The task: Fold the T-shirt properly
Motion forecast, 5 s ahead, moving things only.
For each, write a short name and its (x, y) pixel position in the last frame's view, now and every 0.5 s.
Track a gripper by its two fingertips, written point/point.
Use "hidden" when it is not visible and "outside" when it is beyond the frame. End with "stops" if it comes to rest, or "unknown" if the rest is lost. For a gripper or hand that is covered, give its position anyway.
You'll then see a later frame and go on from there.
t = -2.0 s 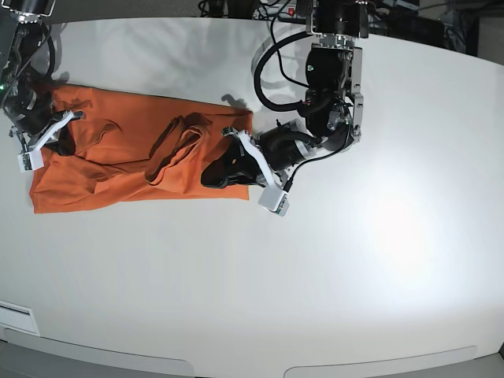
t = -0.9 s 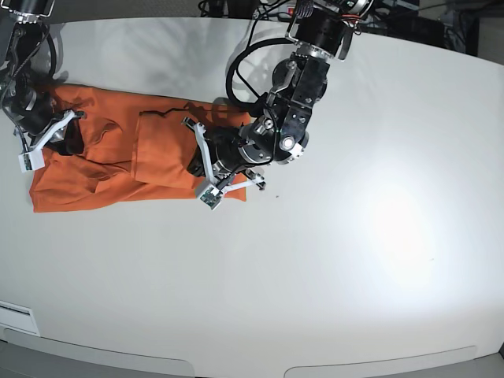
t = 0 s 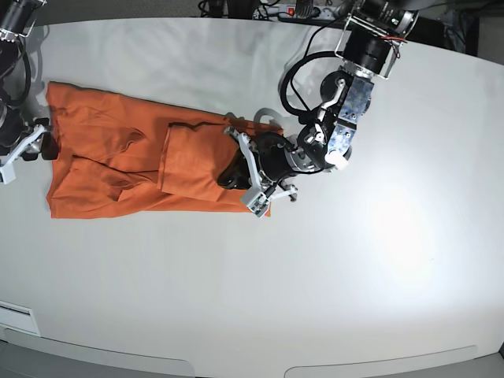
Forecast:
orange T-shirt: (154, 158) (197, 158) (217, 161) (217, 161) (217, 161) (216, 161) (214, 158) (220, 160) (239, 157) (263, 156) (290, 152)
robot's left gripper: (233, 172)/(232, 171) (281, 171)/(280, 171) (302, 175)/(302, 175) (300, 173)/(300, 173) (300, 173)/(300, 173) (300, 173)/(299, 173) (284, 172)/(283, 170) (311, 194)/(299, 184) (377, 215)/(365, 207) (380, 201)/(368, 193) (380, 202)/(368, 194)
robot's right gripper: (56, 165)/(37, 166) (78, 152)/(64, 152) (118, 149)/(105, 151) (149, 152)/(135, 157) (168, 155)/(154, 160) (162, 161)/(159, 162) (160, 167)/(158, 167) (144, 184)/(141, 185) (193, 166)/(191, 168) (258, 173)/(256, 175) (325, 155)/(323, 158)

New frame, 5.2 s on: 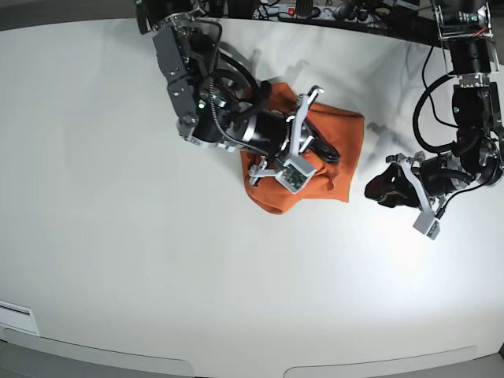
orange T-shirt: (301, 149) (339, 156) (341, 158) (340, 158) (340, 158) (340, 158) (340, 158) (347, 153) (355, 145) (356, 139) (333, 129)
robot's left gripper: (381, 202)/(369, 195) (458, 227)/(445, 223) (451, 206)/(439, 203) (448, 202)/(436, 199) (448, 202)/(436, 198) (447, 203)/(435, 199) (422, 198)/(422, 198) (414, 192)/(413, 192) (414, 193)/(413, 193) (434, 182)/(434, 182) (383, 170)/(382, 170)
robot's right gripper: (337, 155)/(335, 157) (393, 130)/(383, 161) (397, 128)/(390, 161) (375, 157)/(361, 189) (353, 168)/(337, 197) (351, 138)/(334, 168) (324, 147)/(307, 176) (336, 147)/(334, 152) (399, 112)/(392, 139) (373, 165)/(367, 179) (359, 165)/(358, 167)

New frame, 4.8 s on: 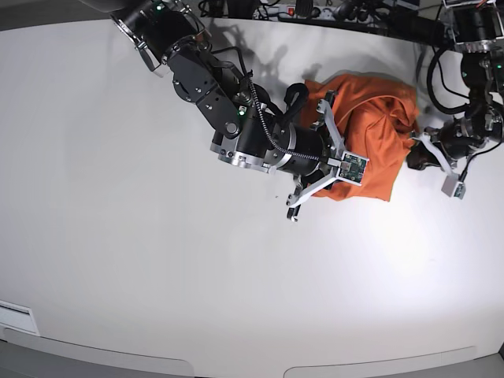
orange T-shirt: (356, 135) (298, 118) (254, 96) (254, 96) (255, 98) (255, 114) (232, 147) (229, 157) stops
robot's left gripper: (417, 166)/(416, 166) (316, 178)/(316, 177) (258, 212)/(258, 211) (281, 192)/(281, 192) (271, 90)/(271, 89) (273, 118)/(273, 118) (239, 149)/(238, 149) (252, 165)/(251, 165) (304, 228)/(304, 227) (353, 197)/(353, 197) (353, 199)/(352, 198)
robot's right gripper: (363, 167)/(363, 168) (316, 164)/(316, 166) (214, 220)/(213, 221) (222, 157)/(222, 158) (224, 103)/(224, 104) (230, 116)/(229, 117) (202, 167)/(201, 168) (223, 178)/(221, 181) (242, 162)/(228, 184) (240, 161)/(228, 179) (239, 172)/(238, 174)

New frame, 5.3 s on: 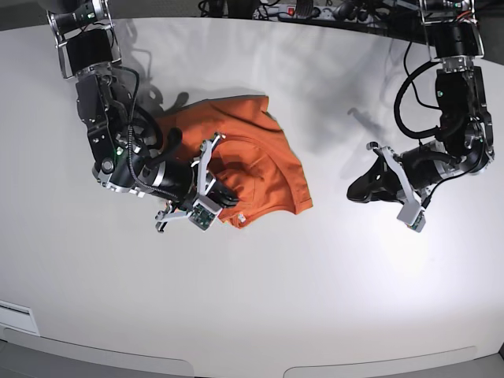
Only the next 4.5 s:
orange T-shirt: (229, 160) (221, 168) (211, 175) (204, 179) stops
robot's left gripper: (352, 198)/(352, 198) (352, 198)/(352, 198) (352, 198)/(352, 198) (352, 198)/(352, 197) (347, 194)/(347, 194) (348, 174)/(348, 173) (339, 98)/(338, 98) outside outside outside
robot's right gripper: (241, 195)/(239, 197) (195, 230)/(193, 232) (153, 235)/(151, 236) (130, 248)/(110, 251) (164, 247)/(163, 247) (166, 183)/(165, 184) (100, 96)/(99, 97) (108, 1)/(107, 2) outside outside

